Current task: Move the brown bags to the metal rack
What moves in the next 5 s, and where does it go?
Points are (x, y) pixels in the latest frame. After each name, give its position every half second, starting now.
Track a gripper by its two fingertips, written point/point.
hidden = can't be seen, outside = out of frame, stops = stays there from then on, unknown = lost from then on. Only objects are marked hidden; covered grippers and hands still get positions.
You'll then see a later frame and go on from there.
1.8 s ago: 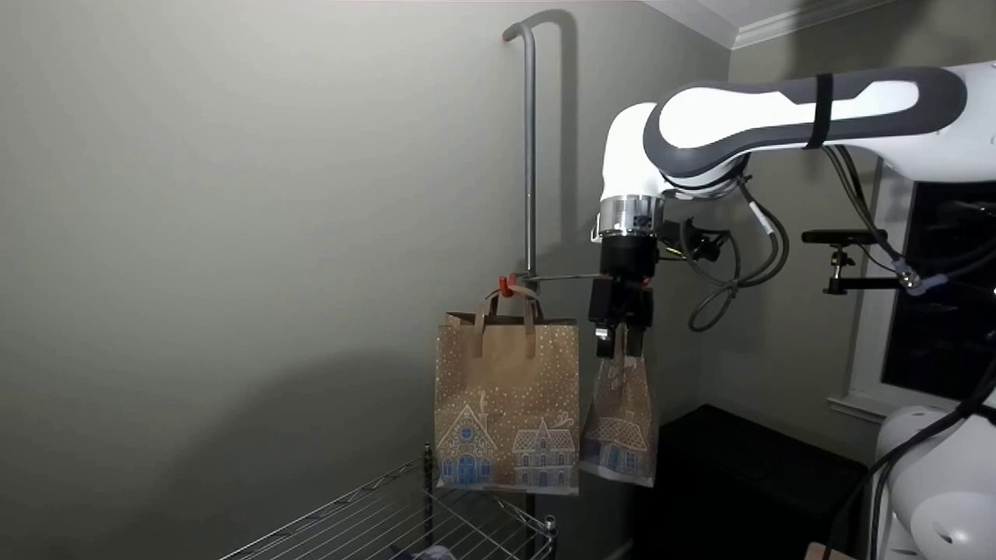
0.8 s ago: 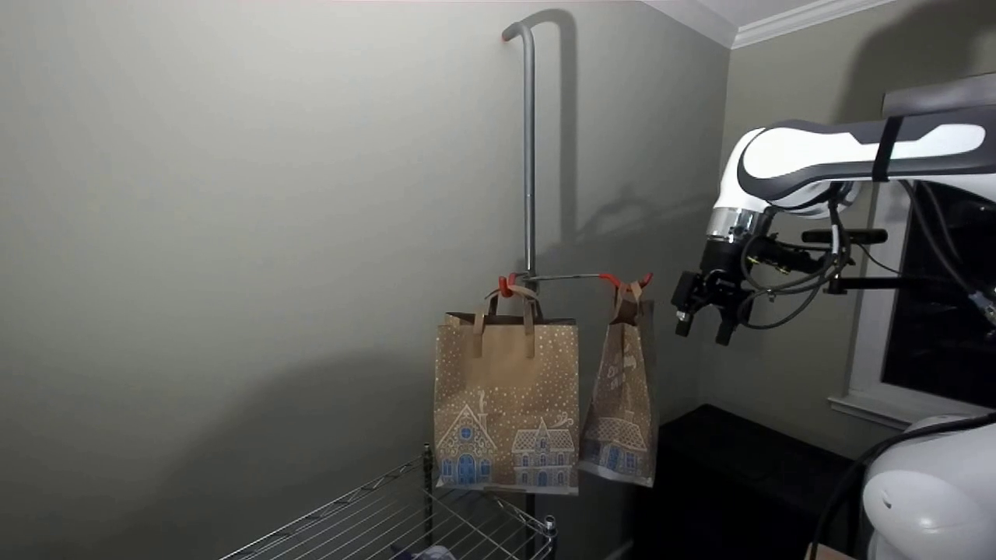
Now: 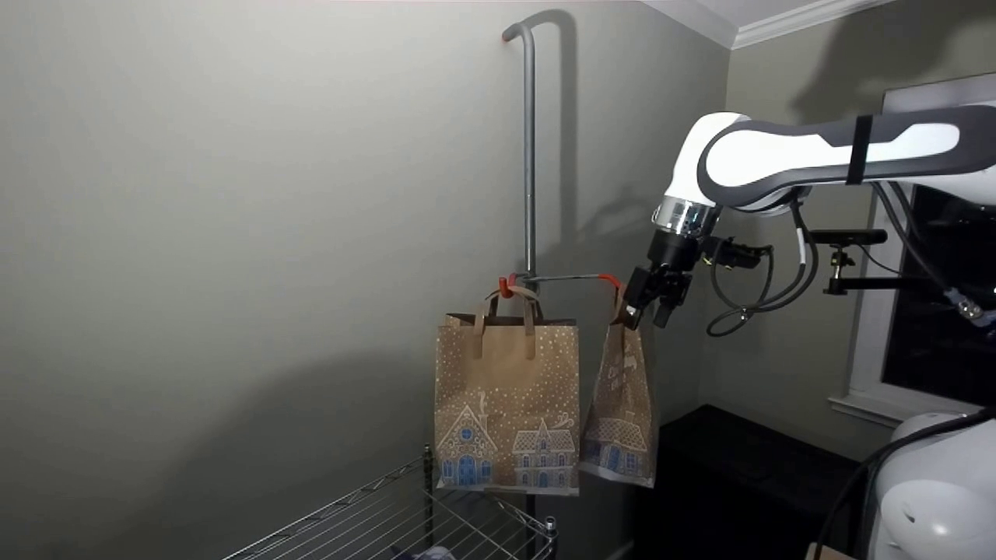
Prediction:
brown paper bag with house print: (507, 401) (507, 401) (507, 401) (507, 401) (507, 401) (507, 401) (508, 399) (505, 395) (493, 389) (499, 376) (501, 384)
gripper: (658, 326)/(631, 328) (645, 311)/(620, 314) (602, 295)/(587, 306) (570, 291)/(558, 307) (564, 295)/(554, 311) (544, 290)/(535, 306) (531, 292)/(524, 308) (523, 299)/(521, 307) (518, 306)/(518, 307) (520, 293)/(520, 293) (516, 283)/(516, 284)

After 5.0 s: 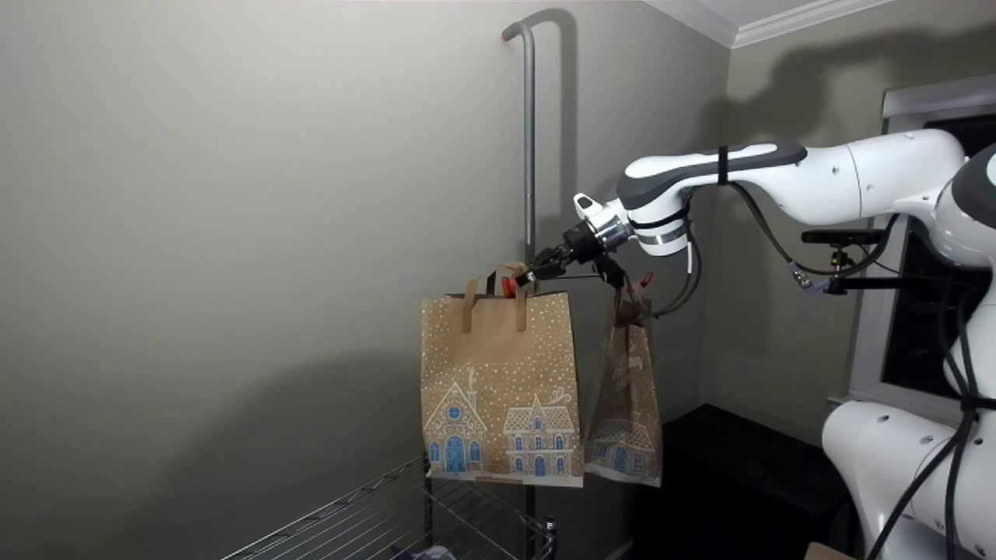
brown paper bag with house print: (501, 384) (488, 382) (436, 366) (417, 415) (419, 383) (392, 450) (374, 449) (355, 444) (383, 451) (420, 460) (420, 460)
gripper: (516, 283)/(516, 284) (498, 277)/(498, 278) (451, 266)/(451, 267) (412, 299)/(412, 300) (385, 291)/(384, 292) (372, 320)/(371, 321) (345, 324)/(344, 325) (346, 306)/(344, 307) (347, 308)/(336, 318) (359, 300)/(332, 321) (367, 278)/(347, 307)

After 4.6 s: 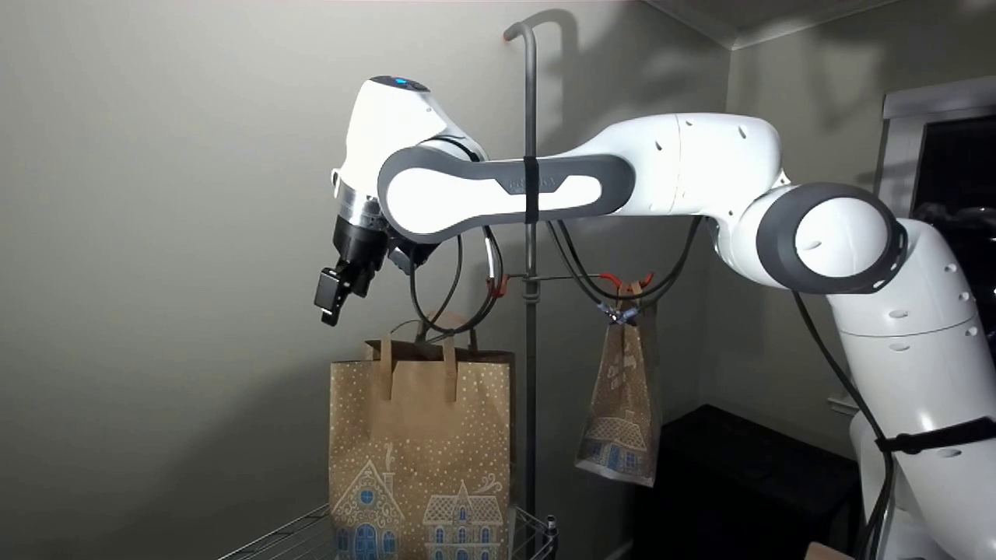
brown paper bag with house print: (420, 460) (420, 460) (420, 460) (420, 460) (420, 460) (420, 460) (420, 460) (417, 462) (407, 466) (397, 470) (383, 472)
gripper: (359, 296)/(331, 321) (376, 273)/(359, 301) (426, 229)/(424, 256) (504, 296)/(507, 320) (537, 340)/(540, 364) (531, 337)/(533, 361) (524, 361)/(525, 388) (528, 392)/(526, 425) (524, 404)/(518, 437) (456, 435)/(452, 473) (429, 448)/(428, 489)

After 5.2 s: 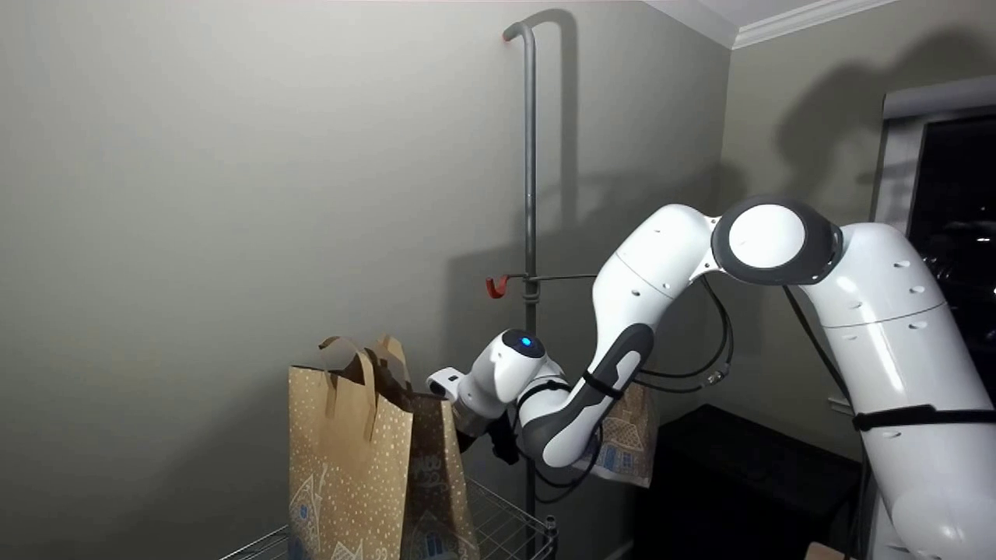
gripper: (419, 455)/(419, 497) (401, 468)/(404, 511) (441, 444)/(444, 483) (489, 431)/(488, 470) (550, 433)/(538, 465) (562, 398)/(538, 412) (582, 355)/(556, 361) (593, 336)/(569, 342) (599, 323)/(579, 336) (601, 314)/(579, 323) (611, 254)/(582, 244)

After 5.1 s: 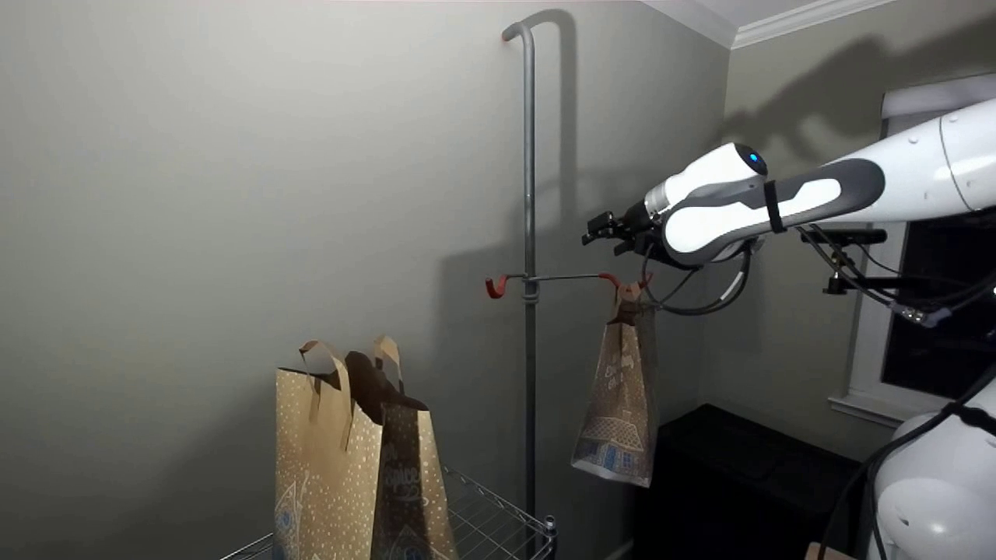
brown paper bag with house print: (619, 400) (619, 400) (619, 400) (619, 400) (619, 400) (619, 400) (620, 399) (621, 392) (621, 385) (626, 372) (633, 363)
gripper: (613, 253)/(584, 243) (618, 285)/(585, 273) (617, 280)/(583, 267) (642, 268)/(605, 257) (650, 289)/(613, 278) (650, 295)/(616, 280) (640, 296)/(609, 281) (625, 298)/(610, 290) (617, 298)/(613, 296) (624, 277)/(624, 277) (634, 260)/(633, 260)

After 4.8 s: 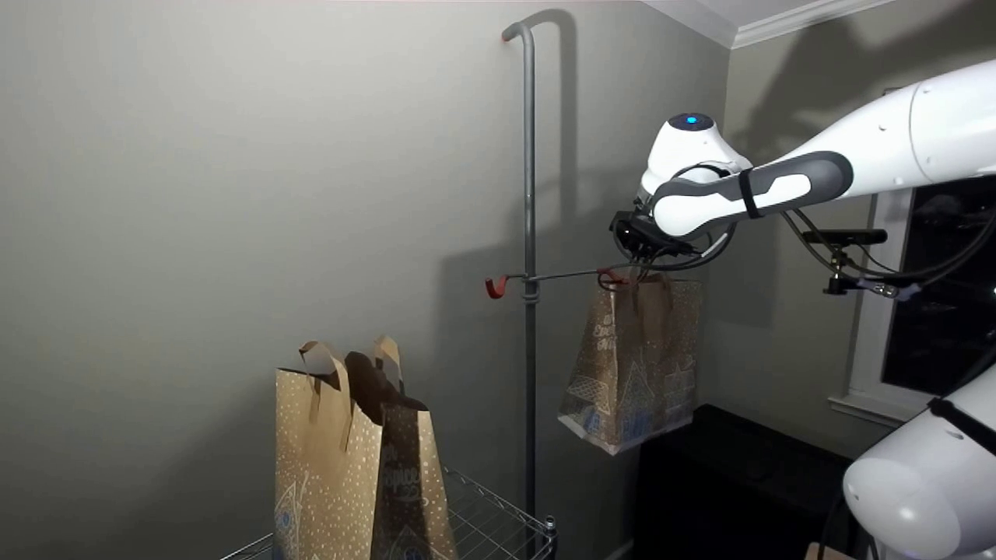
brown paper bag with house print: (361, 476) (361, 476) (361, 476) (361, 476) (361, 476) (361, 476) (361, 476) (361, 476) (347, 476) (330, 476) (330, 476)
brown paper bag with house print: (633, 359) (632, 369) (640, 379) (662, 388) (596, 400) (541, 416) (541, 443) (535, 468) (493, 460) (453, 444) (447, 460)
gripper: (634, 263)/(633, 263) (632, 263)/(631, 263) (633, 279)/(632, 279) (652, 281)/(651, 280) (598, 282)/(597, 282) (556, 281)/(555, 281) (541, 312)/(540, 312) (519, 343)/(518, 342) (468, 340)/(467, 340) (454, 318)/(454, 318) (446, 330)/(443, 333)

